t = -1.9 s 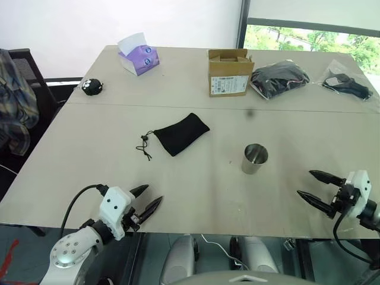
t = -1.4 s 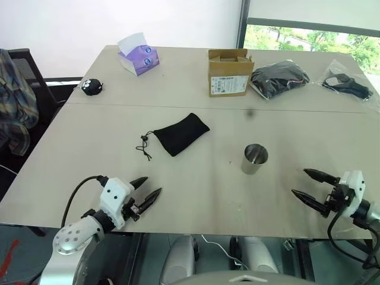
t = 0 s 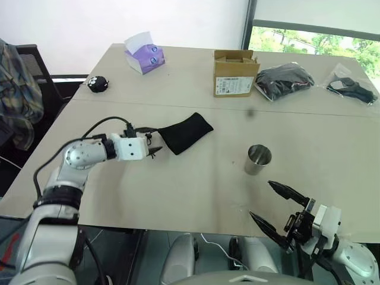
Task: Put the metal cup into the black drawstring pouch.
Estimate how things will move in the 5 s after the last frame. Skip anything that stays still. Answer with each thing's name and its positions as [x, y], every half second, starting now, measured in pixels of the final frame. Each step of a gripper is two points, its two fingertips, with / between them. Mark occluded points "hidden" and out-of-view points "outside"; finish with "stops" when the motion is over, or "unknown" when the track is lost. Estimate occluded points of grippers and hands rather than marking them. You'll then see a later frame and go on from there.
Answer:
black drawstring pouch: [185, 133] [191, 129] [197, 125] [214, 126] [234, 131] [242, 130] [247, 120] [249, 117] [250, 121] [254, 123] [251, 126]
metal cup: [258, 159] [258, 159] [258, 159] [258, 159] [258, 159] [261, 159] [264, 133] [265, 107] [263, 108] [262, 117] [254, 125]
left gripper: [159, 129]/[163, 147] [169, 129]/[171, 140] [179, 129]/[179, 133] [199, 127]/[199, 130] [222, 127]/[222, 130] [231, 121]/[231, 124] [239, 116]/[239, 119] [242, 114]/[242, 117] [243, 114]/[243, 116] stops
right gripper: [268, 181]/[249, 211] [268, 179]/[248, 209] [268, 177]/[248, 206] [266, 163]/[247, 194] [263, 144]/[248, 176] [264, 158]/[257, 172] [267, 141]/[262, 146] [269, 117]/[262, 121] [266, 119]/[260, 123] [261, 125]/[257, 129] [249, 130]/[247, 134]

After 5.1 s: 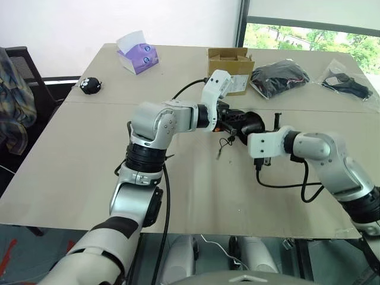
black drawstring pouch: [249, 126] [246, 120] [245, 113] [245, 110] [245, 110] [252, 107] [259, 105] [258, 97] [245, 100] [240, 99] [249, 100]
metal cup: [251, 127] [249, 122] [249, 116] [248, 110] [248, 109] hidden hidden hidden hidden hidden hidden
left gripper: [246, 113]/[245, 117] [245, 104]/[244, 107] [247, 99]/[246, 103] [245, 98]/[245, 101] [244, 96]/[243, 100] [246, 77]/[250, 83] [263, 39]/[277, 53] [258, 45]/[272, 62] [259, 45]/[269, 62] [259, 55]/[267, 69] [255, 69]/[266, 84]
right gripper: [246, 131]/[243, 135] [251, 110]/[243, 137] [256, 141]/[240, 155] [233, 127]/[220, 137] [229, 130]/[226, 132] [279, 84]/[277, 86] [286, 15]/[282, 18] outside outside outside outside

